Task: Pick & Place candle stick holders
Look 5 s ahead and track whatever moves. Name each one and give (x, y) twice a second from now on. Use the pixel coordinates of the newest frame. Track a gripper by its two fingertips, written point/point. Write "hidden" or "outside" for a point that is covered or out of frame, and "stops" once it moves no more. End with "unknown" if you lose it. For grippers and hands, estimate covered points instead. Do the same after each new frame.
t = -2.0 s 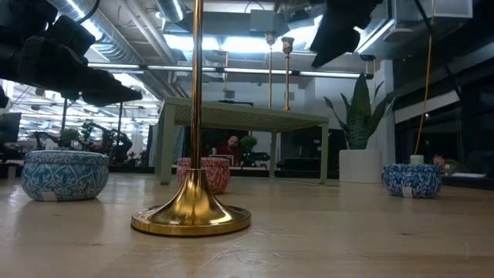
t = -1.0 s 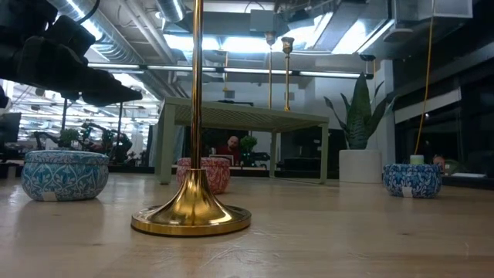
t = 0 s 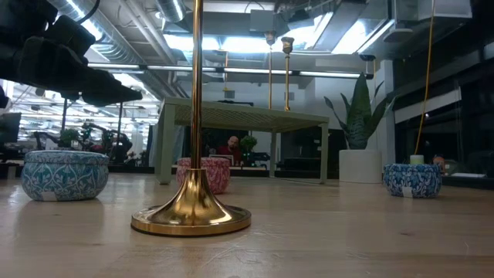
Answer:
tall gold candlestick holder: (194, 116) (194, 116) (194, 116) (279, 102) hidden hidden (240, 27) (255, 46) (254, 61) (259, 66) (256, 66)
robot's right gripper: outside outside outside outside outside outside outside outside (253, 19)/(254, 19) (258, 28)/(259, 28) (255, 25)/(259, 28)

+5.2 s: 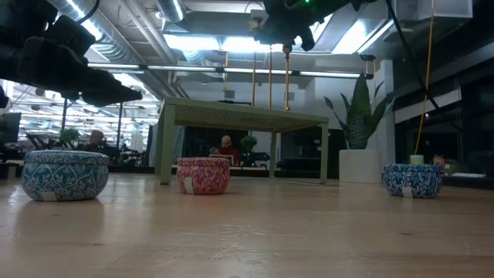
robot's right gripper: (252, 23)/(257, 27) (244, 15)/(252, 24) outside/(246, 16) (239, 6)/(249, 21) (246, 8)/(256, 24) (276, 13)/(282, 27) (320, 25)/(322, 43) (367, 34)/(361, 62) (445, 98)/(419, 113) (430, 102)/(407, 116) (418, 98)/(397, 115)

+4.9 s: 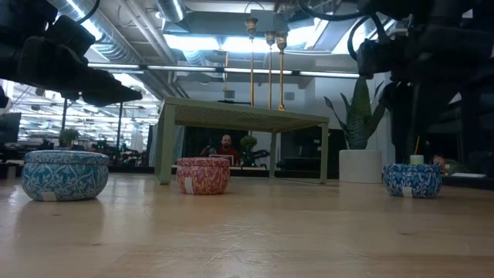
robot's right gripper: (418, 98)/(398, 115) (418, 98)/(397, 115) (418, 98)/(397, 115) (418, 98)/(397, 115) (418, 98)/(397, 115) (418, 98)/(397, 115) (418, 98)/(397, 115) (418, 98)/(397, 115) (417, 97)/(395, 114) (405, 91)/(385, 111) (416, 112)/(395, 122)

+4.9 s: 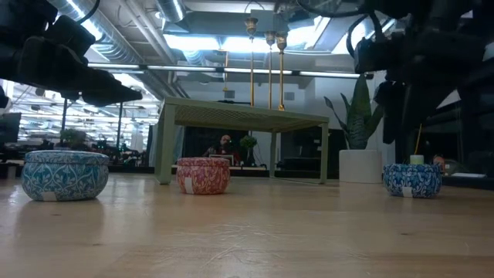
dark blue patterned tin: (412, 181) (404, 178) (402, 181) (402, 181) (402, 181) (402, 180) (401, 180) (388, 160) (347, 97) (292, 41) (237, 33)
robot's right gripper: (407, 101)/(389, 114) (422, 132)/(402, 142) (409, 125)/(391, 139) (407, 127)/(387, 138) (413, 132)/(394, 142) (416, 151)/(398, 155) (411, 151)/(398, 154) (408, 137)/(394, 146) (351, 61)/(344, 85) outside/(293, 16) outside/(235, 18)

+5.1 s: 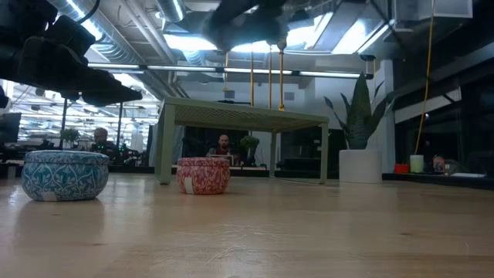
dark blue patterned tin: (226, 31) (200, 74) (197, 90) (197, 91) (198, 91) (198, 91) (198, 91) (199, 93) (200, 93) (199, 93) (198, 99)
robot's right gripper: (211, 5)/(225, 28) (187, 59)/(207, 73) (188, 68)/(209, 82) (190, 45)/(209, 58) (193, 10)/(202, 19) (203, 24)/(204, 25) (206, 56)/(206, 56) (203, 62)/(203, 62) (200, 43)/(200, 43) (202, 69)/(202, 69) (198, 77)/(198, 77)

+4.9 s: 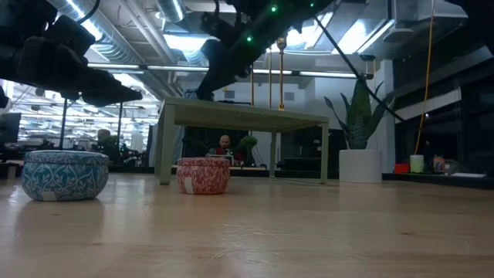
robot's right gripper: (200, 76)/(200, 76) (201, 86)/(201, 86) (167, 26)/(168, 28) (201, 23)/(195, 45) (226, 22)/(206, 56) (221, 67)/(200, 93) (202, 73)/(190, 90) (202, 92)/(193, 105) (217, 144)/(206, 144) (205, 144)/(201, 144) (213, 133)/(207, 135)

